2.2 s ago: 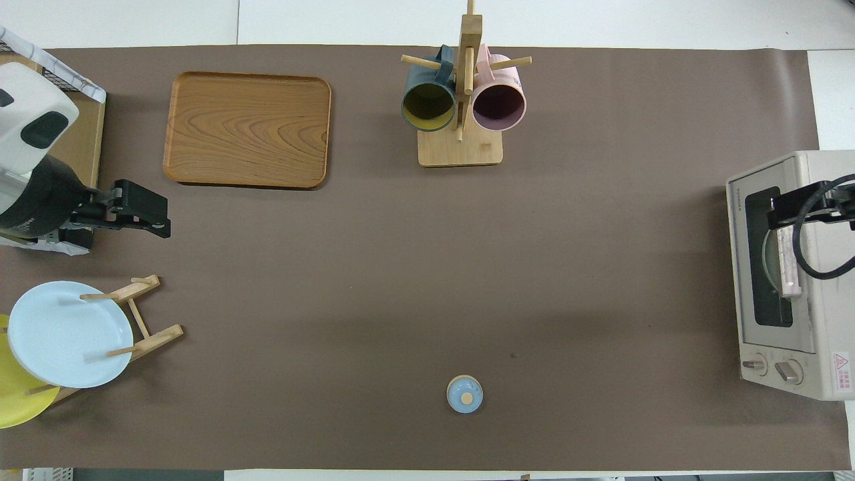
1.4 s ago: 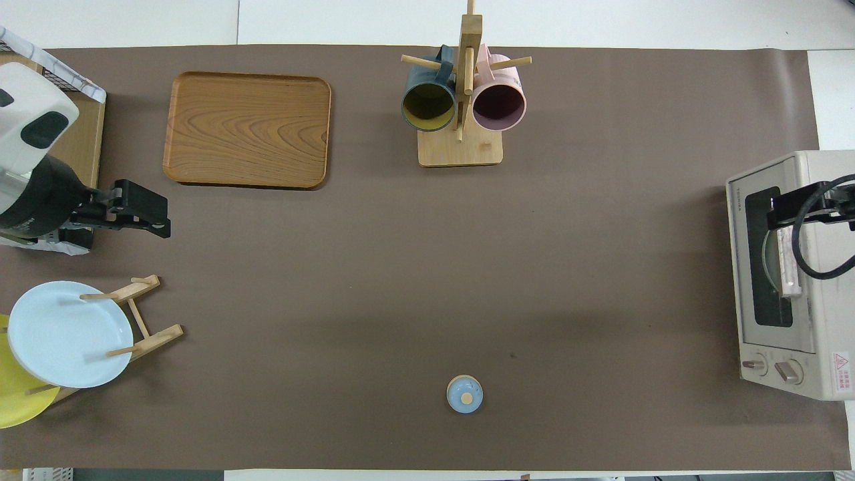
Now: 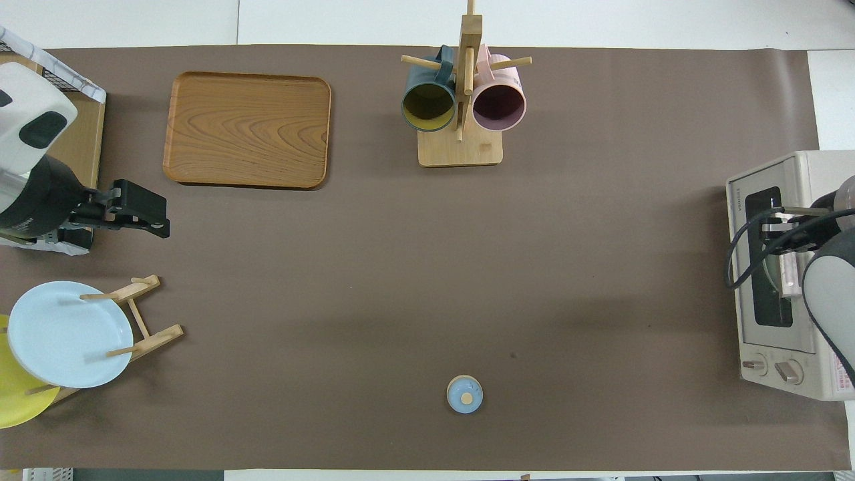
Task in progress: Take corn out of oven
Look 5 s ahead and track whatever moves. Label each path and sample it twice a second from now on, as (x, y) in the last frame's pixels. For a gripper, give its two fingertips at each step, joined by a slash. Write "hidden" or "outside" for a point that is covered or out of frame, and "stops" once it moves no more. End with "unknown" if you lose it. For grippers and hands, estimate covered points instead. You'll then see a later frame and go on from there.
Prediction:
toaster oven door: (771, 254) (771, 254) (771, 254) (771, 254) (764, 254) (745, 256) (722, 258) (705, 260) (696, 261) stops
robot's right gripper: (777, 246)/(776, 246) (788, 254)/(788, 254) (788, 261)/(787, 261) (794, 261)/(793, 261) (791, 261)/(791, 261) (746, 258)/(745, 258) (688, 255)/(688, 255) (660, 253)/(660, 253) (640, 253)/(640, 253) (639, 252)/(639, 252) (635, 246)/(634, 246)

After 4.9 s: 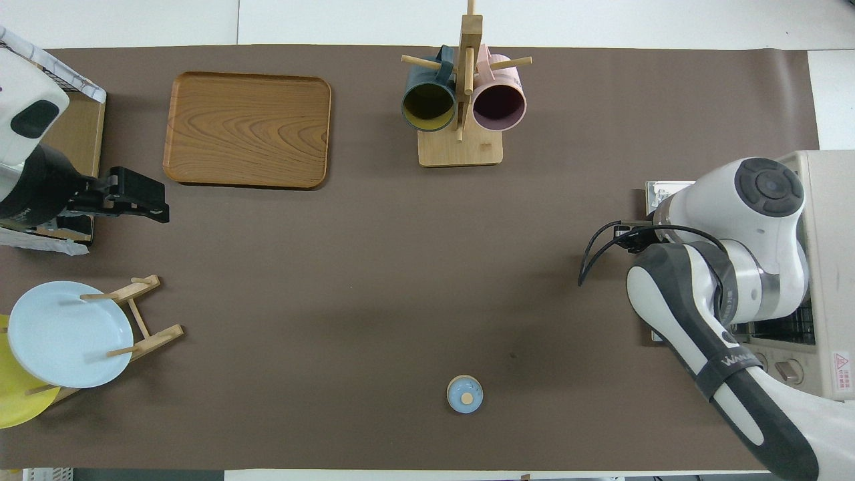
pale green plate: hidden hidden hidden hidden hidden (763, 254) (757, 251) (652, 254) (518, 259) (447, 272) (437, 276)
yellow corn cob: hidden hidden hidden hidden hidden (752, 254) (743, 253) (645, 257) (520, 262) (450, 277) (440, 279)
robot's left gripper: (156, 210)/(82, 222) (156, 209)/(82, 221) (157, 208)/(83, 220) (157, 207)/(83, 220) (158, 206)/(84, 219) (158, 206)/(84, 219) (158, 205)/(84, 218) (158, 205)/(84, 218) (157, 203)/(83, 216) (141, 193)/(68, 209) (139, 192)/(66, 208)
robot's right gripper: (631, 246)/(631, 246) (715, 244)/(682, 241) (710, 249)/(684, 249) (711, 256)/(687, 258) (713, 256)/(689, 258) (718, 262)/(701, 263) (712, 264)/(710, 264) (618, 254)/(616, 254) (463, 255)/(461, 255) (392, 278)/(391, 278) (391, 278)/(377, 279)

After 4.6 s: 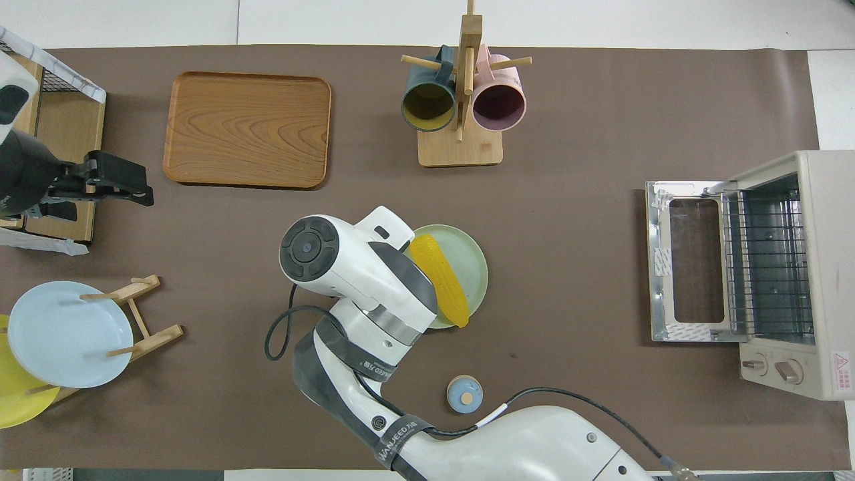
toaster oven door: (695, 261) (695, 261) (695, 261) (695, 261) (695, 261) (695, 261) (698, 260) (727, 257) (768, 254) stops
yellow corn cob: (440, 281) (440, 278) hidden (432, 282) (434, 279) (434, 279) (434, 279) (436, 278) (432, 272) (381, 240) (285, 171)
robot's left gripper: (140, 193)/(67, 208) (139, 192)/(66, 208) (142, 193)/(69, 208) (211, 203)/(143, 219) (342, 220)/(285, 242) (423, 231)/(378, 257) (438, 245)/(399, 273) (441, 247)/(404, 275) (434, 253)/(412, 269) (389, 208)/(362, 220) (282, 140)/(253, 147)
robot's right gripper: (390, 279)/(389, 279) (393, 277)/(379, 279) (477, 255)/(463, 257) (590, 235)/(590, 235) (615, 250)/(615, 250) (630, 259)/(630, 259) (643, 258)/(643, 258) (692, 246)/(691, 246) (774, 241)/(773, 241) (783, 245)/(782, 245) (779, 248)/(777, 248)

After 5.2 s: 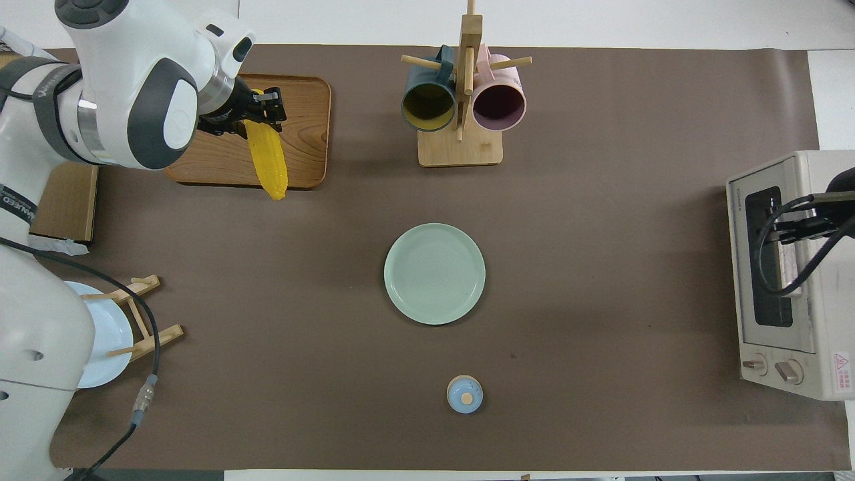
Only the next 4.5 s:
yellow corn cob: (266, 148) (267, 142) (267, 136) (268, 132) stops
robot's left gripper: (273, 120)/(245, 127) (273, 119)/(247, 126) (274, 117)/(249, 123) (269, 110)/(243, 115) (269, 89)/(222, 100) (223, 100)/(165, 113) (146, 172)/(74, 190) (109, 235)/(30, 251) (137, 237)/(60, 249) unknown
robot's right gripper: (782, 236)/(766, 237) (815, 220)/(743, 221) (806, 225)/(733, 228) (814, 226)/(741, 228) (845, 228)/(770, 225) stops

